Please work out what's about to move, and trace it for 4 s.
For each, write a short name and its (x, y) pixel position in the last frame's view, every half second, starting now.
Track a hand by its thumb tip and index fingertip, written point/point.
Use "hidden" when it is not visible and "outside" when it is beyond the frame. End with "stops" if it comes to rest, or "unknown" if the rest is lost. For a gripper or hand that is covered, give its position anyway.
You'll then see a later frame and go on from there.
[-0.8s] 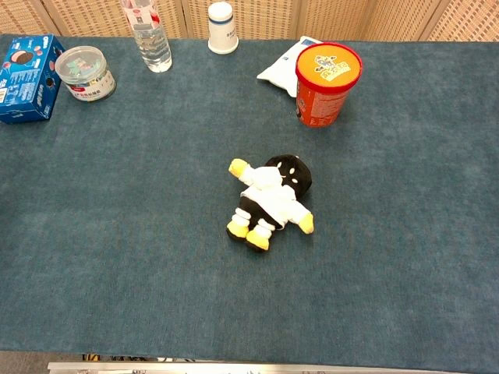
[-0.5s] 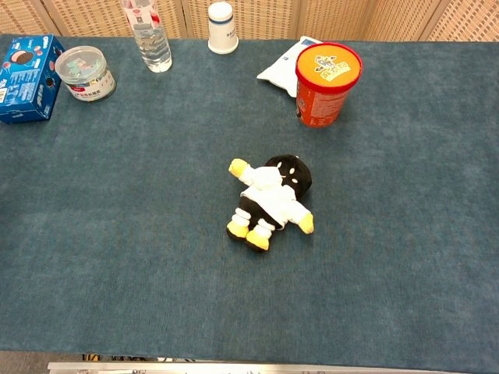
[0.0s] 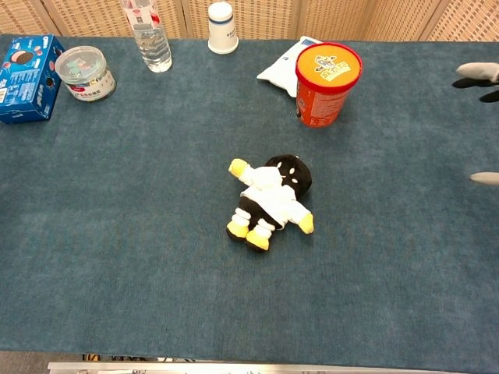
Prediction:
black and white plush doll: (271, 200) (271, 200) (271, 200) (271, 200) (266, 206) (265, 208) stops
five-fingered robot hand: (472, 178)/(458, 70) (359, 184)/(336, 101) (304, 157)/(286, 115) (278, 165)/(263, 134) (267, 187)/(251, 152) (263, 187)/(247, 151) (272, 186)/(254, 147) (274, 196)/(255, 154) (326, 189)/(305, 123)

